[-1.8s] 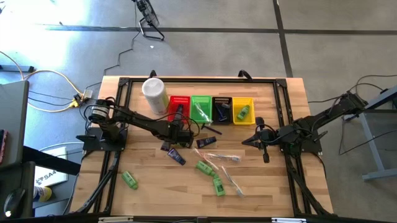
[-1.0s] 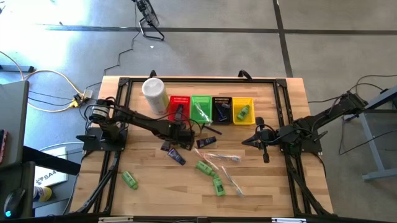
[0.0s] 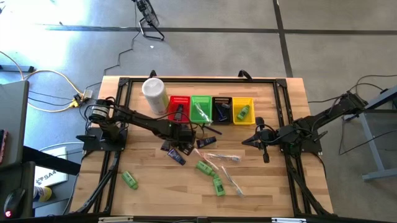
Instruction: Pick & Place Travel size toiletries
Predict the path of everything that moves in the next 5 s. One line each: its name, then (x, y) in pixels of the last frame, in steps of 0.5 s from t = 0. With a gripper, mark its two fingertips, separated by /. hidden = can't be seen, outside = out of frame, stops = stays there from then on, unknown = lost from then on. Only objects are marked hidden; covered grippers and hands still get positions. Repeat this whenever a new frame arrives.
small green bottle: hidden hidden hidden (220, 115) (221, 115) (223, 120) (226, 121) (226, 124) (228, 125) stops
robot's left gripper: (178, 143)/(183, 146) (188, 139)/(191, 144) (207, 120)/(209, 127) (215, 116)/(218, 122) (219, 114)/(221, 121) (221, 120)/(222, 126) (223, 120)/(224, 127) (224, 123)/(224, 130) (226, 126)/(226, 133) stops
robot's right gripper: (242, 143)/(242, 143) (242, 144)/(242, 144) (243, 147)/(243, 147) (239, 134)/(239, 134) (241, 125)/(241, 125) (236, 130)/(236, 130) (236, 129)/(236, 128) (233, 134)/(235, 122) (230, 135)/(229, 122) (224, 136)/(224, 122) (223, 134)/(223, 125)

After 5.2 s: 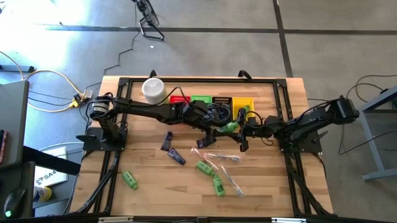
small green bottle: (228, 128) (228, 128) (228, 128) (228, 127) (228, 127) (228, 128) (228, 126) (232, 121) (242, 113) stops
robot's left gripper: (225, 126)/(225, 133) (225, 126)/(225, 133) (226, 126)/(226, 133) (226, 125)/(226, 132) (225, 122)/(226, 134) (225, 122)/(226, 134) (223, 120)/(223, 133) (205, 117)/(204, 130) (184, 117)/(185, 129) stops
robot's right gripper: (223, 133)/(223, 125) (223, 132)/(223, 125) (223, 132)/(223, 125) (223, 132)/(223, 125) (223, 132)/(223, 125) (223, 132)/(223, 125) (222, 129)/(223, 123) (223, 123)/(225, 117) (234, 112)/(238, 108) (240, 110)/(245, 107) (239, 112)/(244, 110)

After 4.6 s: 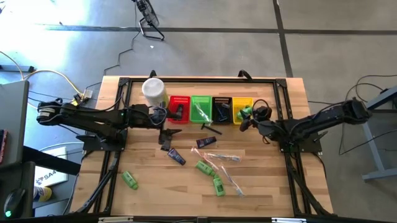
robot's right gripper: (240, 110)/(245, 108) (240, 113)/(244, 110) (239, 113)/(246, 110) (236, 109)/(241, 105) (230, 115)/(232, 111) (229, 125)/(229, 121) (229, 125)/(229, 121) (229, 125)/(229, 121) (229, 125)/(229, 123) (227, 125)/(227, 124) (226, 131)/(226, 131)

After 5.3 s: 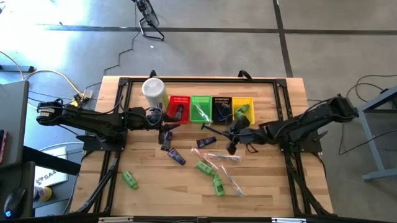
robot's right gripper: (222, 133)/(222, 133) (220, 135)/(220, 135) (219, 139)/(220, 139) (222, 149)/(222, 149) (228, 157)/(230, 152) (231, 160)/(234, 153) (229, 160)/(232, 153) (230, 159)/(232, 154) (230, 158)/(231, 156) (230, 157)/(230, 156) (227, 156)/(228, 155)

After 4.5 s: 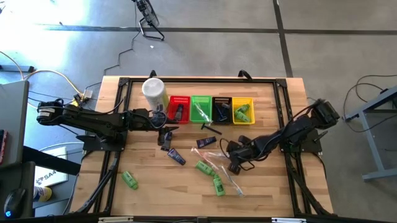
toothbrush in clear wrapper: (223, 155) (223, 152) (222, 148) (220, 138) (215, 127) (209, 116) (205, 114) (206, 111) (206, 113) stops
robot's right gripper: (230, 157)/(230, 156) (227, 156)/(228, 155) (227, 149)/(228, 148) (227, 140)/(227, 140) (222, 129)/(222, 129) (217, 121)/(217, 121) (211, 115)/(211, 115) (212, 111)/(212, 111) (211, 112)/(211, 112) (211, 112)/(211, 112) (209, 111)/(212, 108)

